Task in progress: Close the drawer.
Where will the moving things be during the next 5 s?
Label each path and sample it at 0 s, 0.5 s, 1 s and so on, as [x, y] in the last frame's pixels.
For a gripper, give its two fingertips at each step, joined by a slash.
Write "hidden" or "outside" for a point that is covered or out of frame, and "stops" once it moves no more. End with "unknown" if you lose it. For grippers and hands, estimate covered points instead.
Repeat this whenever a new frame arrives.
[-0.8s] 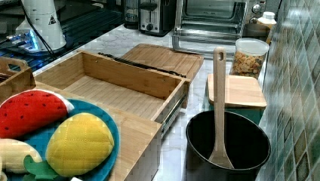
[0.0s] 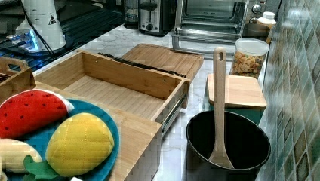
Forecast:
wooden drawer with black handle: [115, 93] [115, 93] [115, 93] [115, 93] [115, 93] [114, 94] [106, 101] [97, 110] [87, 120] [77, 130] [71, 136]
black robot gripper: outside outside [169, 42]/[171, 41] [164, 48]/[166, 47] [155, 59]/[157, 58] [146, 69]/[149, 68] [139, 75]/[141, 74] [130, 83]/[133, 82] [120, 91]/[123, 90] [110, 99]/[114, 99] [105, 104]/[108, 104]

